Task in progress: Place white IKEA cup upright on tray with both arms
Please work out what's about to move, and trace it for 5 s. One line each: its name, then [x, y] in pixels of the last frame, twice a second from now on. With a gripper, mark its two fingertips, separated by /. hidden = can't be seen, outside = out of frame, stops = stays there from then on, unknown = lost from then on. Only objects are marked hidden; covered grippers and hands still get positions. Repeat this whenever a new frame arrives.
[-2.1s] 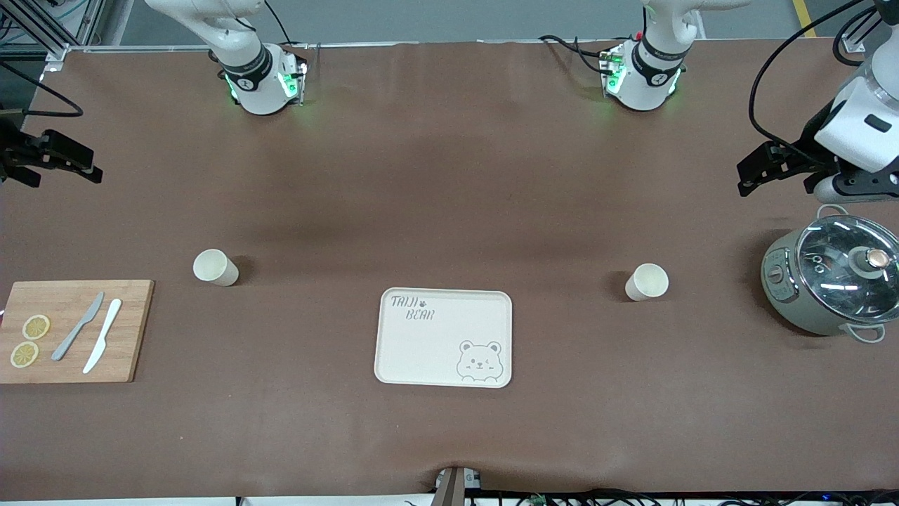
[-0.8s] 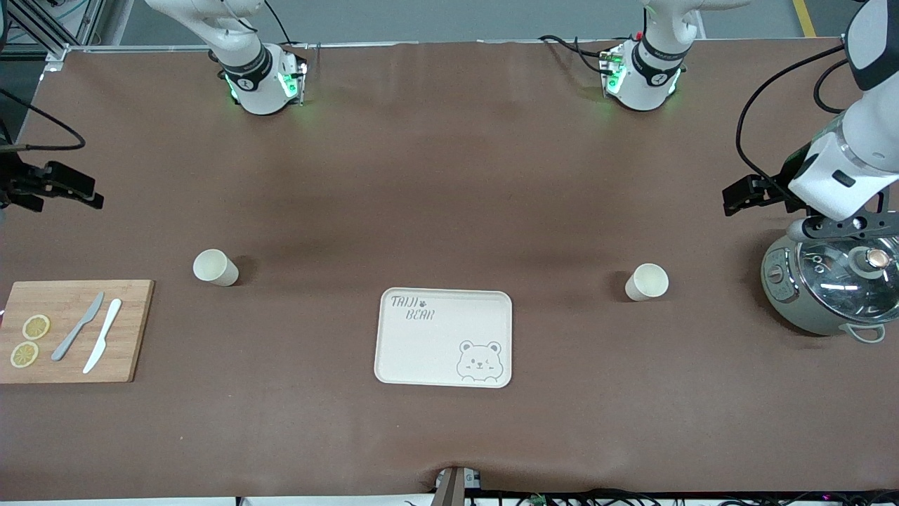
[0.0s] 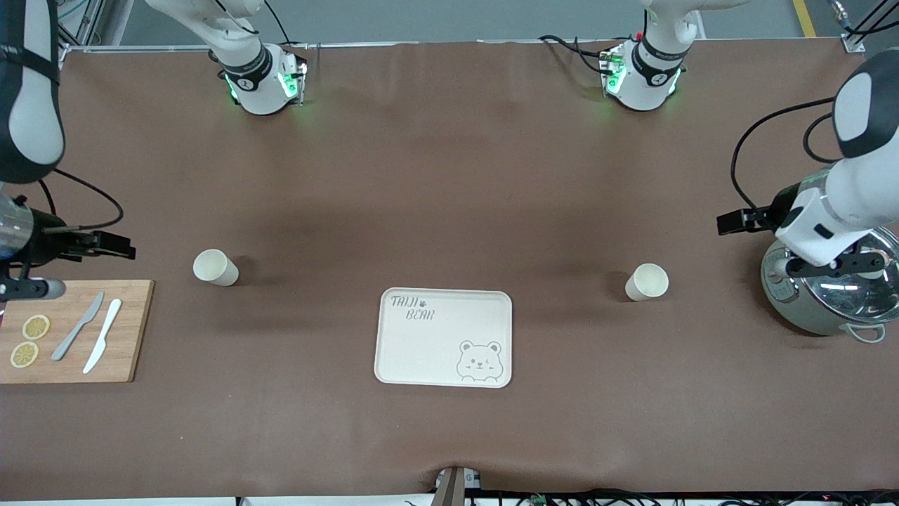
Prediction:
white cup: [215, 267] [215, 267] [215, 267] [216, 267] [217, 265] [206, 263] [188, 262] [226, 264] [270, 268] [313, 271] [357, 287]
white cup: [646, 282] [646, 282] [646, 282] [646, 282] [646, 283] [647, 288] [645, 293] [621, 311] [596, 331] [570, 350] [527, 345]
robot's left gripper: [720, 231]/[771, 226] [687, 261]/[732, 257] [664, 268]/[705, 266] [654, 277]/[688, 275] [652, 285]/[675, 284] [662, 287]/[663, 287] [660, 292]/[662, 292] [648, 305]/[649, 305] [613, 326]/[615, 326] [585, 349]/[586, 348] [543, 346]/[544, 346]
robot's right gripper: [83, 257]/[132, 254] [121, 265]/[164, 264] [160, 263]/[195, 262] [195, 263]/[209, 263] [201, 264]/[202, 264] [189, 261]/[190, 261] [171, 259]/[172, 260] [171, 259]/[172, 260] [237, 259]/[238, 259] [297, 262]/[298, 262] [362, 283]/[363, 283]

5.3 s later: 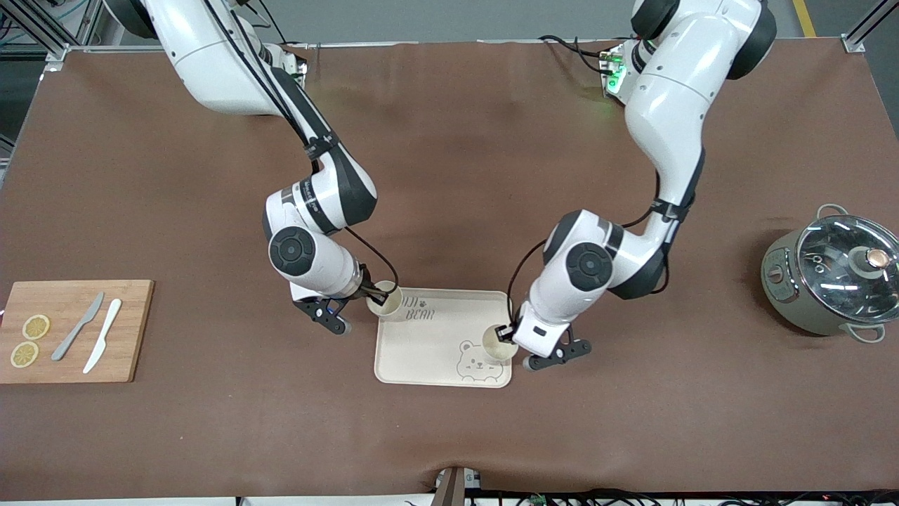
robot's left gripper: [511, 340]/[512, 340] [500, 337]/[501, 337] [502, 336]/[503, 336] [501, 333]/[502, 332] [497, 342]/[517, 335] [532, 356]/[573, 340] [588, 342]/[631, 321] [660, 324]/[708, 301] [699, 280]/[752, 260] [741, 251]/[804, 246] [743, 250]/[805, 247]
robot's right gripper: [374, 292]/[374, 292] [381, 295]/[382, 295] [379, 289]/[393, 298] [363, 277]/[397, 297] [304, 278]/[338, 304] [227, 255]/[269, 277] [153, 232]/[201, 247] [97, 204]/[151, 208] [71, 176]/[130, 176] [68, 175]/[127, 172] [54, 171]/[116, 167]

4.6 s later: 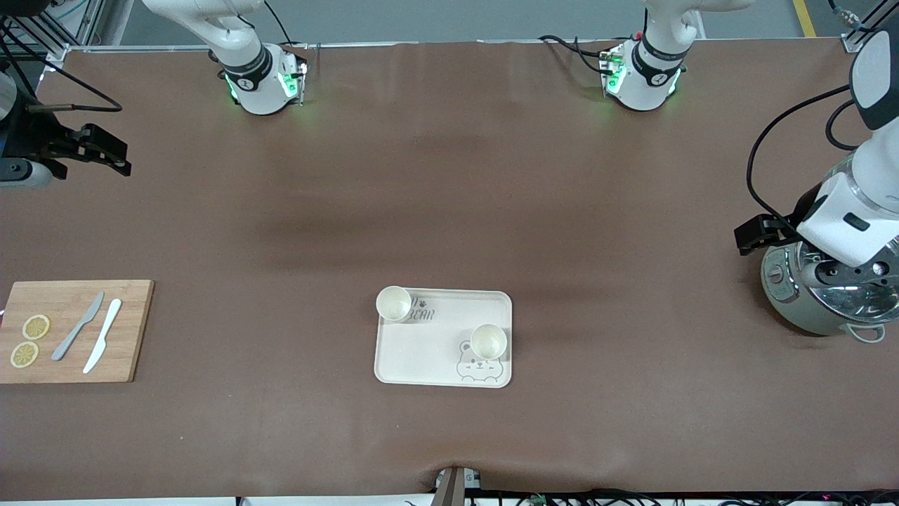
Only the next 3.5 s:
robot's left gripper: [743, 250]/[806, 247] [743, 250]/[805, 247] [766, 226]/[832, 221] [764, 209]/[825, 204] [758, 192]/[817, 188] stops
robot's right gripper: [68, 174]/[127, 171] [55, 171]/[117, 166] [37, 172]/[102, 169] stops

